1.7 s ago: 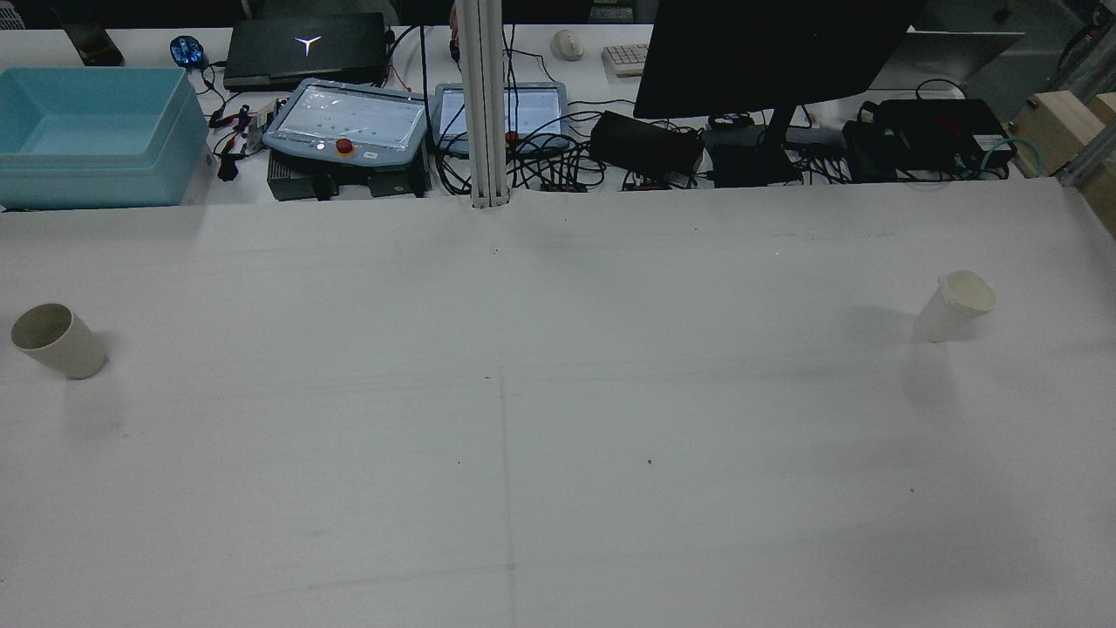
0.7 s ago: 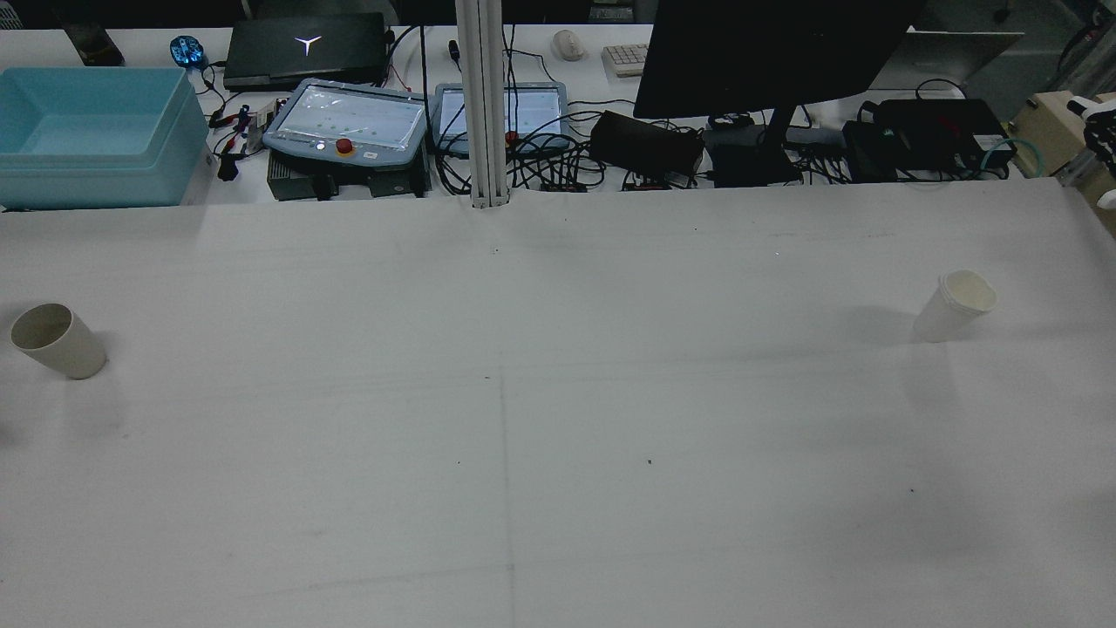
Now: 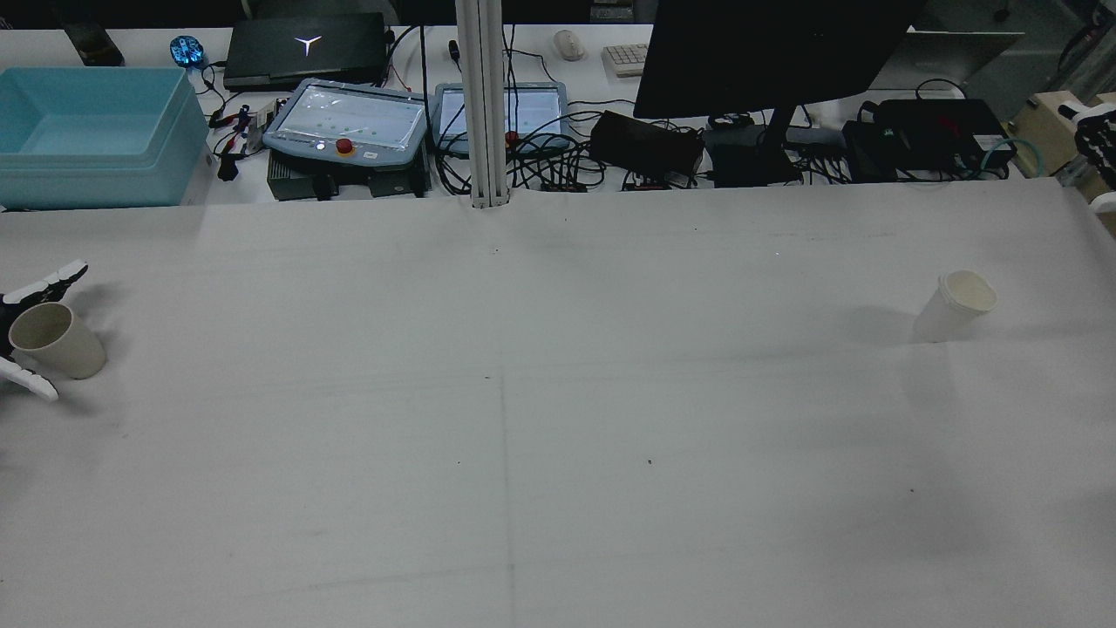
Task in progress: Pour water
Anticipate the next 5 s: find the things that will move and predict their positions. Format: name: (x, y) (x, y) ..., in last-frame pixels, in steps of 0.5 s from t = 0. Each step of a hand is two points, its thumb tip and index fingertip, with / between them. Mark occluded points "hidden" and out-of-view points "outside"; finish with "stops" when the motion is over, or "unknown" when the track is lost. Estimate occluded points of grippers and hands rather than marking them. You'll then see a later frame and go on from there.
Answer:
beige paper cup: (59, 340) (59, 339) (58, 338) (58, 333) (64, 306) (70, 279) (69, 272) (63, 275) (59, 279) (58, 280) (90, 255)
white paper cup: (954, 307) (954, 307) (954, 307) (954, 307) (955, 307) (957, 307) (957, 307) (957, 307) (961, 306) (975, 300) (1017, 247)
left robot hand: (56, 396)/(87, 265) (61, 394)/(93, 270) (67, 391)/(98, 275) (74, 384)/(105, 277) (91, 346)/(119, 258) (107, 308)/(134, 239) (109, 299)/(135, 234) (104, 301)/(130, 236) (100, 304)/(127, 239) (98, 306)/(126, 241) (132, 282)/(157, 220)
right robot hand: (1092, 208)/(1060, 108) (1094, 210)/(1067, 110) (1096, 212)/(1074, 112) (1097, 220)/(1079, 120) (1086, 264)/(1079, 168) (1075, 307)/(1079, 216) (1050, 330)/(1053, 233) (991, 344)/(988, 242) (949, 335)/(938, 255) (939, 316)/(922, 266) (979, 263)/(966, 219)

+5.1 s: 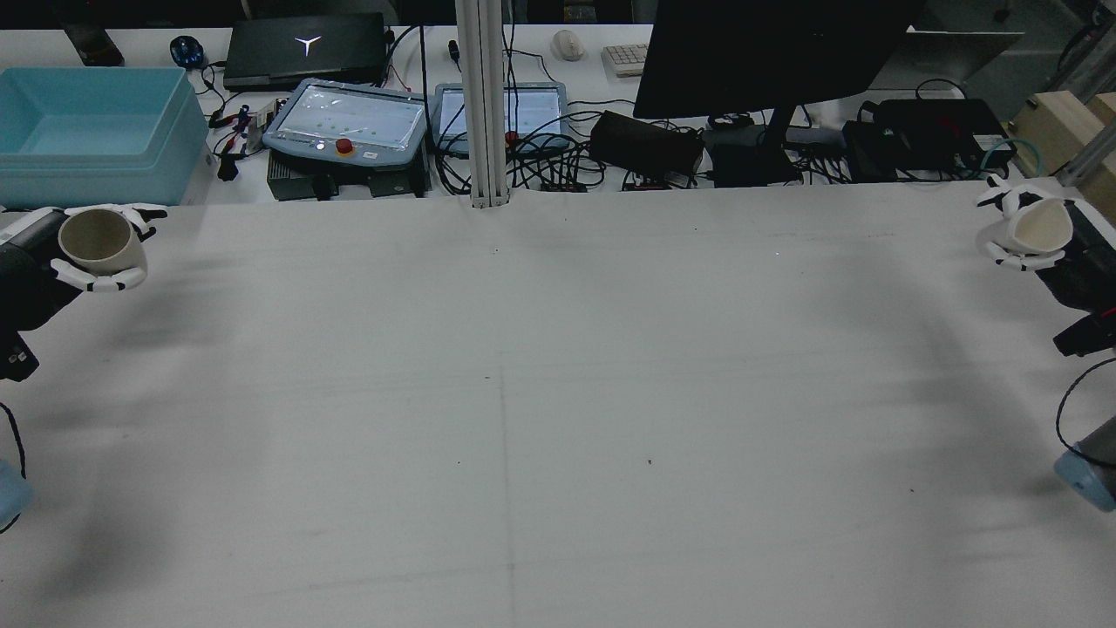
beige paper cup: (101, 246) (275, 275) (441, 304) (571, 292) (616, 256) (620, 236) (586, 233) (355, 268) (272, 279) (154, 295) (137, 299)
white paper cup: (1027, 230) (1028, 130) (983, 39) (862, 28) (745, 90) (676, 147) (823, 102) (1037, 66) (1072, 87) (1015, 252) (1006, 269)
left robot hand: (143, 274)/(167, 213) (306, 308)/(331, 254) (463, 341)/(485, 291) (589, 333)/(611, 279) (636, 298)/(655, 243) (641, 277)/(657, 223) (610, 269)/(628, 216) (382, 303)/(419, 246) (301, 312)/(343, 253) (185, 328)/(232, 266) (168, 332)/(215, 268)
right robot hand: (989, 246)/(976, 202) (980, 156)/(970, 105) (935, 55)/(932, 25) (822, 58)/(828, 0) (720, 135)/(720, 57) (661, 195)/(652, 121) (788, 154)/(788, 78) (982, 102)/(984, 50) (1016, 111)/(1018, 68) (978, 269)/(967, 241) (970, 283)/(964, 247)

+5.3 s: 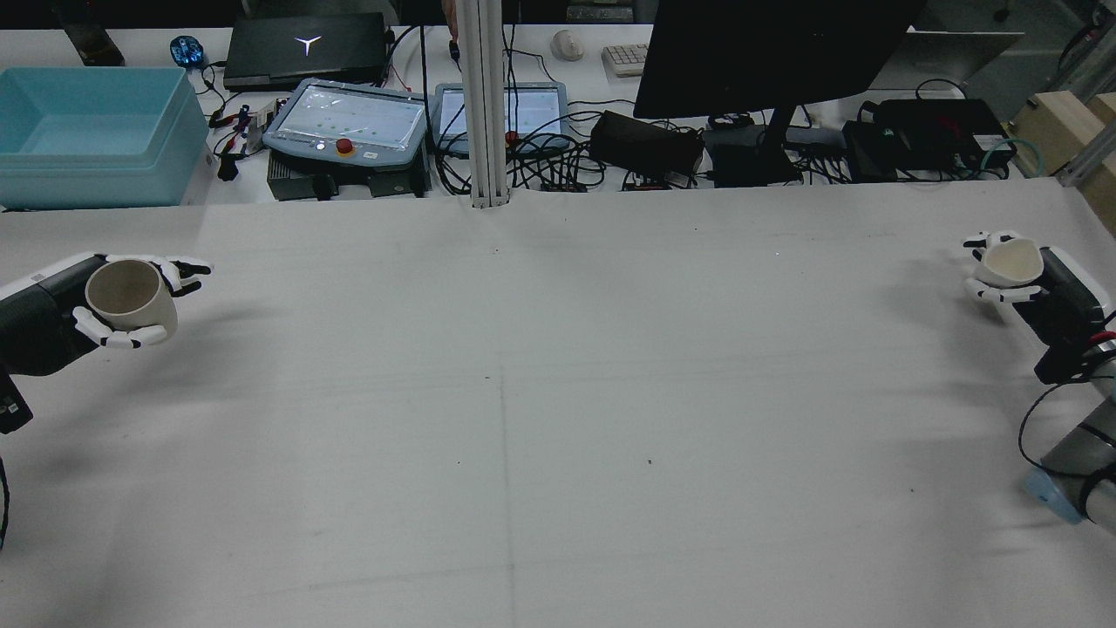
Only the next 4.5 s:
beige paper cup: (132, 300) (131, 301) (110, 280) (98, 272) (83, 278) (64, 304) (37, 331) (22, 347) (22, 353) (24, 359)
left robot hand: (164, 333)/(211, 269) (163, 334)/(210, 269) (144, 311)/(189, 247) (132, 303)/(179, 241) (118, 309)/(164, 248) (96, 334)/(139, 269) (67, 361)/(107, 278) (36, 386)/(89, 284) (16, 389)/(79, 279) (4, 378)/(65, 271)
right robot hand: (968, 283)/(964, 242) (993, 309)/(1025, 205) (1017, 268)/(1048, 152) (1044, 242)/(1063, 133) (1044, 208)/(1050, 107) (1011, 171)/(1007, 75) (999, 161)/(994, 61) (994, 156)/(990, 51) stops

